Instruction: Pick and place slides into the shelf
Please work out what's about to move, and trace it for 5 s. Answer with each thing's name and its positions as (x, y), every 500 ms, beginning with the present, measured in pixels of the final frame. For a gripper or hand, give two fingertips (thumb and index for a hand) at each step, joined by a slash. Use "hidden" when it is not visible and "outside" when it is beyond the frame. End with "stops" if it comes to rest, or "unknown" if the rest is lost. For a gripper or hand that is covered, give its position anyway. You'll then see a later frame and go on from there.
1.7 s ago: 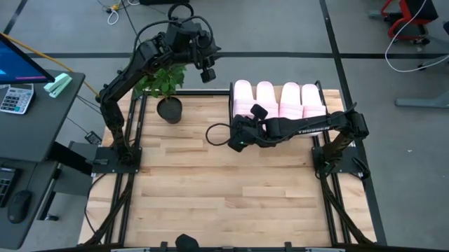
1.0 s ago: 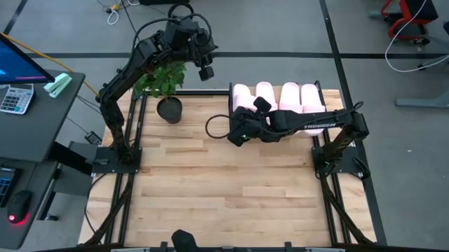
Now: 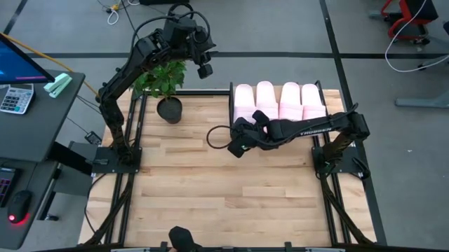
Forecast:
robot's right gripper: (238, 128)/(239, 127) (239, 130)/(240, 128) (241, 132)/(242, 131) (238, 131)/(239, 129) (236, 129)/(239, 125) (235, 132)/(238, 127) (234, 130)/(237, 125) (235, 126)/(238, 121) (245, 111)/(247, 107) (264, 126)/(265, 122) (264, 131)/(265, 123)

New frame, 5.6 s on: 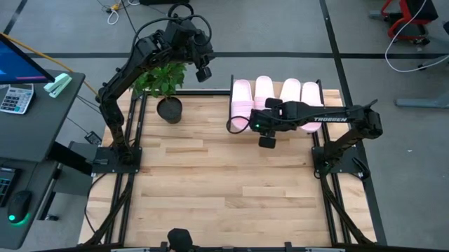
robot's right gripper: (263, 127)/(264, 118) (261, 126)/(263, 118) (261, 127)/(263, 119) (262, 129)/(263, 123) (264, 129)/(264, 129) (265, 125)/(265, 125) (265, 130)/(265, 129) (264, 133)/(265, 126) stops

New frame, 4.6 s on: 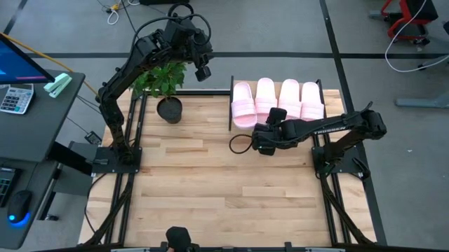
robot's right gripper: (264, 130)/(267, 121) (266, 125)/(266, 124) (269, 126)/(269, 124) (270, 130)/(270, 129) (271, 131)/(271, 130) (271, 132)/(271, 130) (271, 135)/(271, 128) (271, 136)/(271, 127) (271, 134)/(271, 125) (255, 129)/(255, 120) (248, 121)/(248, 113)

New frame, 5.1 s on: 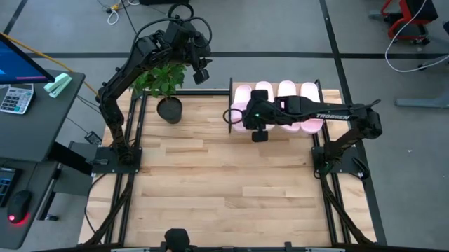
pink slide sandal: (242, 109) (242, 105) (244, 101) (247, 93) (248, 88) (246, 87) stops
robot's right gripper: (247, 119)/(247, 111) (248, 114)/(248, 113) (249, 101)/(249, 101) (249, 87)/(249, 87) (252, 80)/(252, 80) (252, 70)/(252, 70) (248, 81)/(248, 81) (249, 93)/(249, 93) (253, 97)/(253, 97) stops

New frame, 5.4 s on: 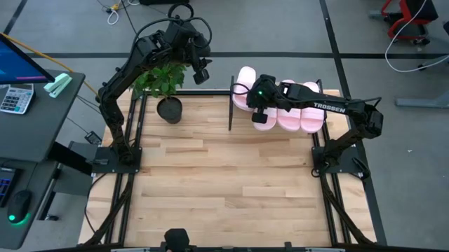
robot's right gripper: (254, 100)/(254, 99) (257, 99)/(257, 93) (238, 94)/(238, 92) (234, 94)/(234, 93) (237, 99)/(237, 99) (241, 103)/(241, 103) (245, 103)/(245, 103) (243, 108)/(244, 106) (234, 101)/(234, 96) (230, 94)/(231, 89) (235, 98)/(235, 96)

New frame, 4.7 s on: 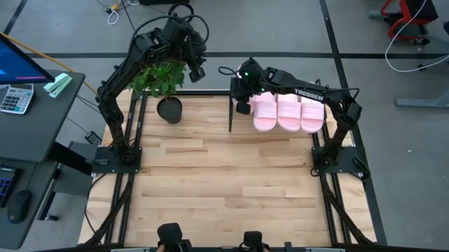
hand on the left: (174, 251)/(162, 245) (174, 251)/(162, 245) (174, 251)/(162, 245) (174, 251)/(162, 245) (173, 251)/(161, 244) (171, 251)/(159, 241) (168, 251)/(156, 237) stops
robot's right gripper: (230, 97)/(231, 92) (236, 97)/(236, 97) (239, 97)/(239, 97) (240, 99)/(240, 98) (239, 95)/(239, 90) (244, 101)/(245, 94) (248, 102)/(248, 97) (242, 99)/(242, 99) (242, 100)/(242, 99) (242, 94)/(243, 86) (265, 63)/(270, 59)

